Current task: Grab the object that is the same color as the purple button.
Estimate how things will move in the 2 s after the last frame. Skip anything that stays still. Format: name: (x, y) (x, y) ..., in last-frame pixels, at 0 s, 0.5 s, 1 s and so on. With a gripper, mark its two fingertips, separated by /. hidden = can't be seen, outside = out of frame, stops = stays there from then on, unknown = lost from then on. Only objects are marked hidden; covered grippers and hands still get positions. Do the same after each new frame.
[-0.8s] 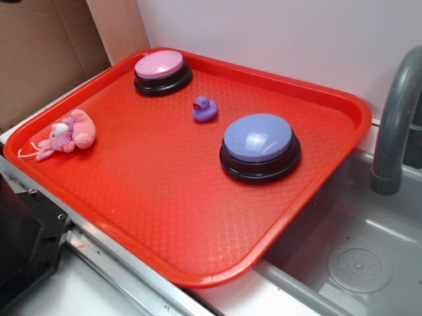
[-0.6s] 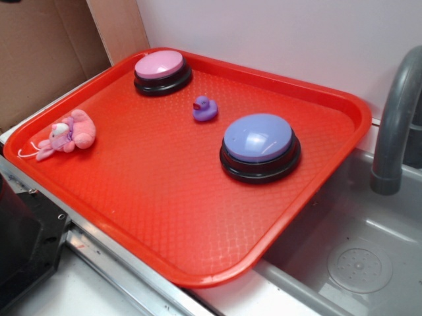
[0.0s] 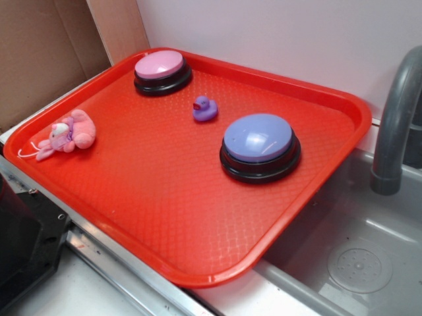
robot's right gripper: outside outside (177, 51)/(212, 64) (185, 89)/(216, 105) (196, 109)/(227, 127)

